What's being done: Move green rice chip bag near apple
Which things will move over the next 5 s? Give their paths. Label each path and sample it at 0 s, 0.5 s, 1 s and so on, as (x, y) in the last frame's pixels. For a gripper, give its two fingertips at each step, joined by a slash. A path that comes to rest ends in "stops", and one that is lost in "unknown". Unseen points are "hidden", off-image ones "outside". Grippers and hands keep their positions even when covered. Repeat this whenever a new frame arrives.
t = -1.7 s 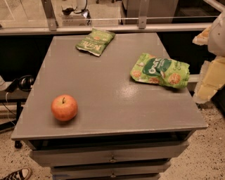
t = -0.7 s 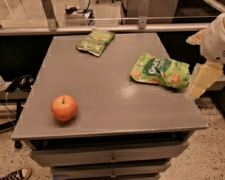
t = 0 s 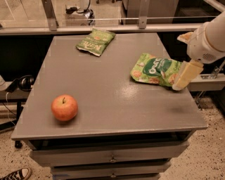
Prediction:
robot gripper: (175, 88)/(178, 38) (164, 84)/(169, 41) (153, 79)/(160, 45) (150, 69)/(154, 56) (151, 65)/(153, 60) (155, 63)/(157, 59) (160, 66)/(162, 56) (164, 71)/(169, 51) (170, 78)/(179, 44) (168, 80)/(177, 49) (166, 75)/(171, 55)

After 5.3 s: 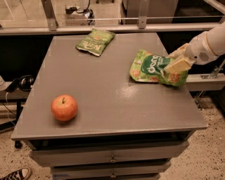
green Dang rice chip bag: (159, 69) (152, 68) (145, 63) (130, 56) (115, 53) (97, 62) (78, 70) (69, 74) (64, 77) (66, 81) (70, 87)
robot gripper: (166, 70)/(168, 58) (160, 68)/(162, 60) (153, 60)/(155, 54) (139, 52)/(141, 47) (123, 49)/(126, 43) (106, 56)/(108, 51) (89, 65)/(90, 60) (79, 69)/(81, 63) (74, 71)/(76, 66) (72, 76)/(77, 64) (70, 89)/(84, 57)

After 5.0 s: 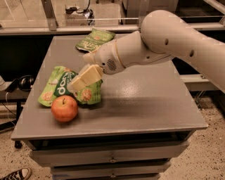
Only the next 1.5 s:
robot gripper: (70, 89)/(84, 57) (91, 83)/(105, 47) (120, 72)/(135, 35) (140, 65)/(156, 26)

